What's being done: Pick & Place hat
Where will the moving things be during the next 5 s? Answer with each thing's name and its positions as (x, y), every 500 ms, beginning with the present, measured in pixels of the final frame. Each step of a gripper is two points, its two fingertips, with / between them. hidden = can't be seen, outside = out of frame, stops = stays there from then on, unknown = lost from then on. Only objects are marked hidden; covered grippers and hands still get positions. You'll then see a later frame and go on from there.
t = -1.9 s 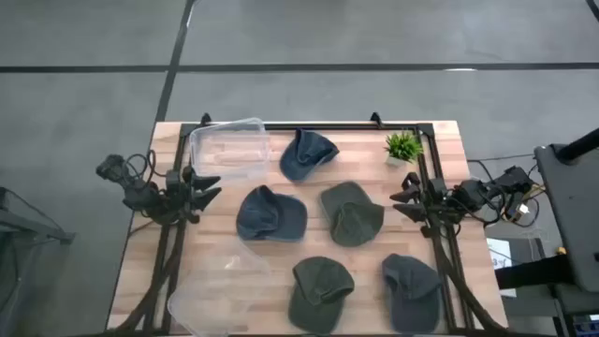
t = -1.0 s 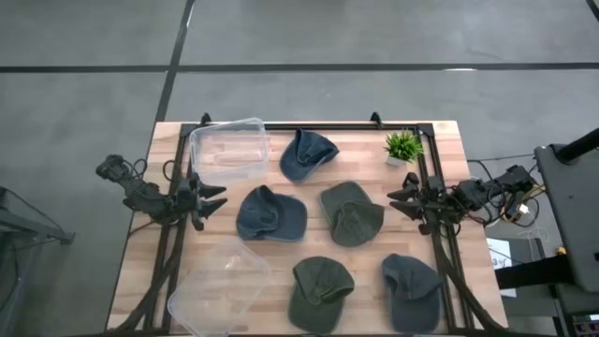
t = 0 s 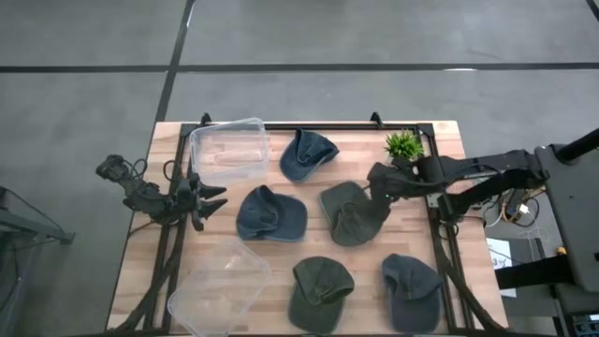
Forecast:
dark green cap: (352, 213) (352, 213) (352, 213) (357, 215) (355, 218) (354, 219) (354, 219) (353, 219) (353, 220) (348, 216) (336, 186)
robot's right gripper: (370, 194)/(376, 184) (362, 195)/(370, 183) (360, 193)/(367, 183) (358, 200)/(364, 191) (359, 196)/(361, 193) (360, 191)/(360, 191) (361, 198)/(364, 193) (361, 202)/(366, 196) (358, 204)/(362, 199) (360, 202)/(360, 202) (352, 166)/(352, 166)

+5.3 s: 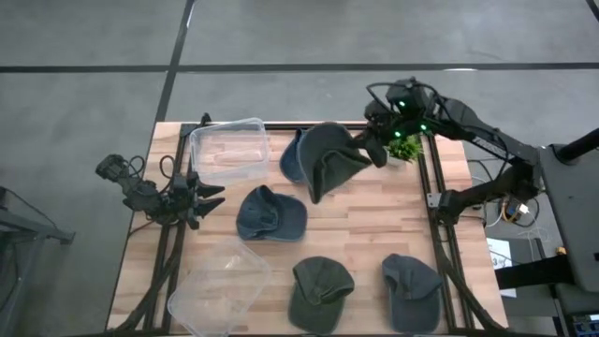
dark green cap: (329, 160) (304, 162) (279, 164) (265, 167) (263, 170) (262, 171) (261, 169) (247, 157) (232, 137) (226, 129) (224, 130)
robot's left gripper: (225, 191)/(226, 201) (224, 188)/(223, 193) (224, 181)/(222, 186) (233, 181)/(233, 188) (241, 177)/(245, 186) (242, 170)/(248, 177) (241, 167)/(242, 167) (231, 158)/(231, 158) (208, 137)/(208, 137) stops
robot's right gripper: (346, 145)/(346, 145) (308, 137)/(308, 137) (287, 141)/(287, 141) (284, 147)/(284, 147) (282, 152)/(282, 151) (283, 155)/(283, 155) (283, 156)/(283, 156) (289, 163)/(290, 156) (302, 158)/(303, 150) (305, 161)/(305, 155) (308, 160)/(308, 153)

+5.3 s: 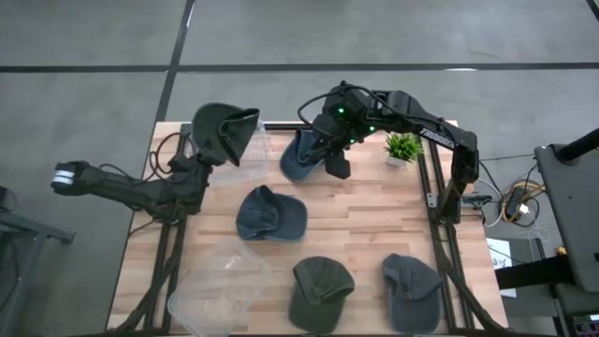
dark green cap: (224, 131) (226, 134) (231, 138) (239, 144) (243, 148) (245, 152) (245, 153) (244, 153) stops
clear plastic bin: (229, 152) (231, 152) (233, 153) (236, 154) (240, 155) (243, 157) stops
robot's left gripper: (207, 139)/(207, 139) (208, 141)/(208, 141) (212, 147)/(212, 147) (220, 151)/(220, 151) (223, 160)/(223, 160) (224, 161)/(224, 161) (224, 159)/(224, 158) (224, 159)/(224, 158) (223, 159)/(223, 158) (222, 158)/(222, 157) (219, 156)/(219, 153)

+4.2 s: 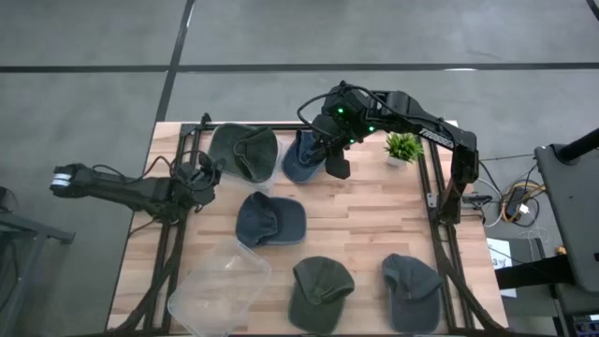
robot's left gripper: (223, 159)/(223, 158) (219, 156)/(220, 154) (219, 157)/(220, 154) (219, 157)/(220, 153) (222, 162)/(224, 153) (222, 159)/(226, 151) (217, 158)/(223, 152) (207, 150)/(217, 146) (229, 155)/(239, 156) (245, 168)/(254, 177) (241, 166)/(250, 175)
robot's right gripper: (311, 157)/(311, 151) (311, 157)/(310, 152) (311, 155)/(311, 150) (311, 151)/(311, 146) (311, 151)/(311, 147) (313, 150)/(313, 145) (315, 148)/(315, 143) (315, 148)/(316, 143) (316, 149)/(317, 144) (333, 158)/(333, 154) (360, 170)/(360, 166)

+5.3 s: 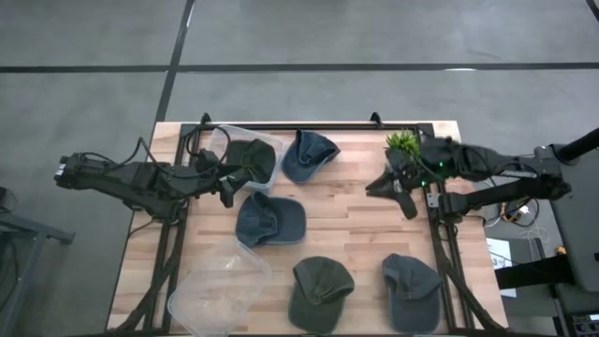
robot's right gripper: (365, 195)/(364, 191) (355, 231)/(354, 228) (364, 278)/(362, 275) (359, 292)/(356, 289) (355, 295)/(352, 290) (357, 298)/(349, 287) (350, 305)/(342, 294) (347, 308)/(338, 298) (347, 308)/(338, 298) (344, 313)/(335, 303) (340, 312)/(332, 302)

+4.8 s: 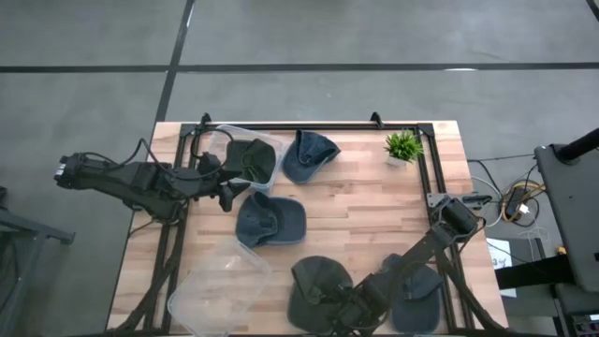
dark green cap: (319, 294) (317, 293) (320, 288) (319, 274) (316, 239) (310, 193) (298, 161) (280, 139) (271, 128) stops
robot's left gripper: (241, 172)/(249, 182) (241, 172)/(249, 182) (241, 172)/(249, 182) (241, 173)/(249, 182) (242, 173)/(250, 180) (238, 163)/(247, 170) (225, 146)/(237, 150) (207, 127)/(218, 130) (232, 137)/(237, 139) (239, 133)/(247, 133) (252, 136)/(254, 136)
robot's right gripper: (341, 313)/(332, 303) (338, 311)/(330, 301) (333, 305)/(332, 304) (339, 290)/(339, 290) (336, 256)/(336, 256) (329, 212)/(329, 212) (310, 173)/(310, 173) (299, 154)/(299, 154) (290, 146)/(289, 146) stops

